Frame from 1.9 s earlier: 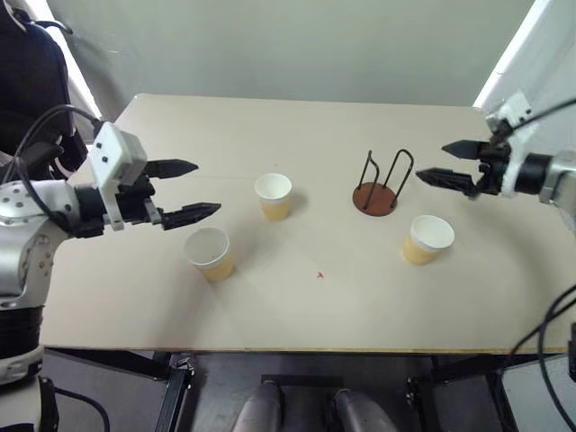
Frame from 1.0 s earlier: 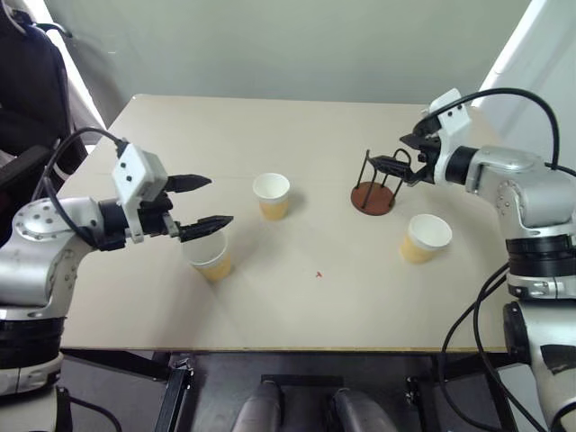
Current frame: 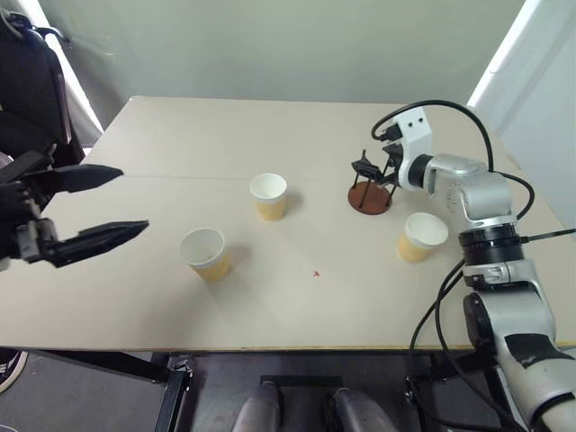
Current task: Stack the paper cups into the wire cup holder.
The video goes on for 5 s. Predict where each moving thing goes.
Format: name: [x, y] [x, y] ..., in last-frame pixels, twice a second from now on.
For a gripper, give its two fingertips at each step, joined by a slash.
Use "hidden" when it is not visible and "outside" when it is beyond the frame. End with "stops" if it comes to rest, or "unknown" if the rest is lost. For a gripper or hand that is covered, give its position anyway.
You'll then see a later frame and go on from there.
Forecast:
wire cup holder with wooden base: [374, 186] [375, 186] [370, 184] [343, 194] [318, 249] [307, 268] stops
yellow and white paper cup: [422, 238] [422, 238] [422, 238] [422, 238] hidden hidden hidden [422, 238] [422, 238] [412, 227] [363, 174]
left gripper: [124, 173]/[149, 223] [130, 190]/[153, 238] [144, 191]/[165, 238] [154, 189]/[173, 234] [163, 191]/[181, 235] [166, 193]/[184, 236] [166, 185]/[184, 229] [200, 179]/[212, 225] [195, 180]/[208, 226] [189, 182]/[203, 228] [189, 182]/[203, 228]
right gripper: [382, 149]/[351, 164] [373, 162]/[351, 172] [365, 168]/[359, 172] [343, 185]/[340, 190] [324, 248]/[323, 256] [317, 272]/[318, 281] [322, 250]/[337, 301] [414, 220]/[415, 268] [417, 228]/[414, 265] [412, 229]/[408, 246] [379, 176]/[370, 192]

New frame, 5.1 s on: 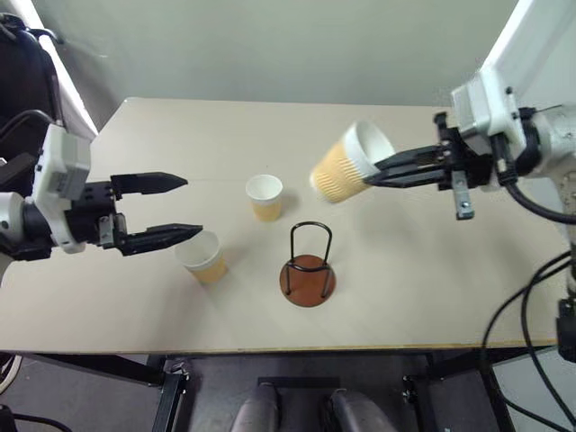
yellow and white paper cup: [353, 163] [311, 223] [320, 235] [310, 258] [310, 258] [310, 258] [315, 258] [319, 258] stops
yellow and white paper cup: [205, 255] [205, 255] [205, 255] [205, 255] [205, 255] [205, 255] [253, 213] [296, 204] [314, 231] [321, 247] [325, 252]
left gripper: [189, 182]/[203, 228] [202, 190]/[217, 235] [201, 191]/[216, 235] [197, 198]/[212, 243] [198, 234]/[206, 276] [211, 256]/[212, 279] [254, 217]/[260, 233] [294, 209]/[302, 223] [315, 235]/[317, 251] [324, 225]/[313, 257] [305, 171]/[300, 215]
right gripper: [373, 166]/[362, 181] [323, 226]/[319, 240] [328, 239]/[326, 250] [320, 213]/[334, 268] [455, 180]/[452, 217] [450, 187]/[442, 224] [462, 188]/[452, 227] [473, 189]/[460, 229] [478, 191]/[462, 232] stops

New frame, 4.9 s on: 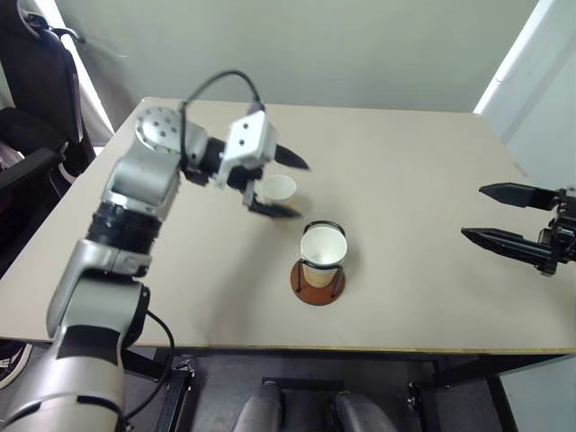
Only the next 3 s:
yellow and white paper cup: [319, 258] [330, 259] stops
yellow and white paper cup: [279, 196] [282, 194] [278, 193] [304, 206] [330, 219] [335, 234] [333, 246]
left gripper: [310, 168]/[302, 215] [287, 184]/[288, 215] [283, 191]/[284, 210] [304, 209]/[305, 224] [325, 227]/[326, 238] [329, 234]/[320, 248] [343, 190]/[321, 234]
right gripper: [478, 189]/[461, 230] [478, 190]/[461, 231] [480, 188]/[461, 228] [483, 188]/[463, 229] [486, 188]/[465, 229] [492, 192]/[469, 234] [480, 198]/[463, 243]

